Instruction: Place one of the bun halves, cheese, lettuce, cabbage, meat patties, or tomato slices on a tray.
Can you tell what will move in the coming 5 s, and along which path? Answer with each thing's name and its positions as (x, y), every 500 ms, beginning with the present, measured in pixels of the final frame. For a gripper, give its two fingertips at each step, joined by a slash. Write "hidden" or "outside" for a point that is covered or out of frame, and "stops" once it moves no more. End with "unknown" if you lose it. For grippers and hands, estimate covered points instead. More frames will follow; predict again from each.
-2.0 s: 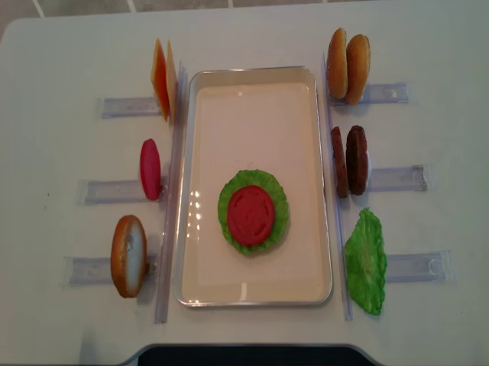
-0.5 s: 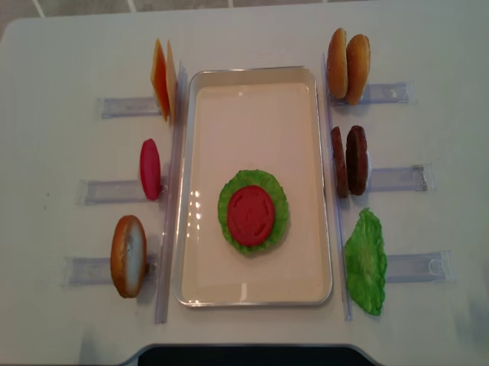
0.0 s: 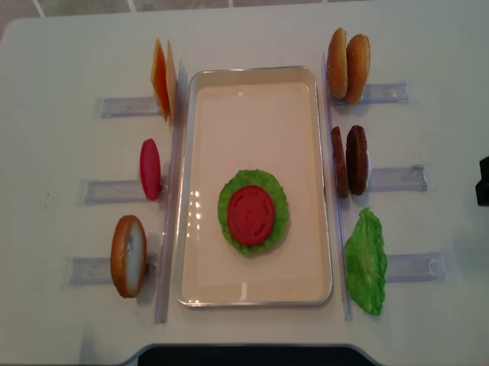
black robot gripper: (481, 204)/(487, 206) (467, 144)/(487, 146) (444, 115)/(487, 118) (370, 125)/(414, 128) (323, 145)/(365, 145) (314, 156)/(357, 153) (313, 161)/(355, 156) (315, 163)/(357, 157) (317, 168)/(356, 161) (320, 171)/(355, 164) (321, 160)/(348, 156)

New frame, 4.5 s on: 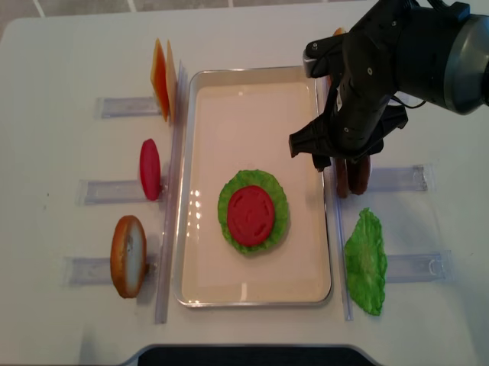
brown meat patty: (339, 162) (335, 154) (331, 146) (327, 138) (260, 147) (242, 163) (240, 180) (238, 198) (240, 204) (244, 205) (246, 208)
black robot gripper: (320, 171)/(355, 164) (321, 159)/(348, 155) (323, 148)/(341, 146) (324, 136)/(335, 138) (260, 149)/(266, 153) (242, 164)/(247, 169) (240, 179)/(245, 185) (238, 195)/(243, 201) (240, 200)/(245, 206) (244, 202)/(248, 208) (246, 204)/(248, 210)

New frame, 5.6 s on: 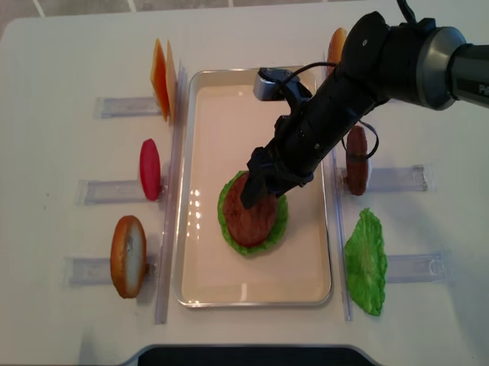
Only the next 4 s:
black robot gripper: (249, 204)/(246, 207) (290, 148)/(283, 149) (391, 116)/(382, 119) (487, 115)/(487, 117) outside outside outside outside outside

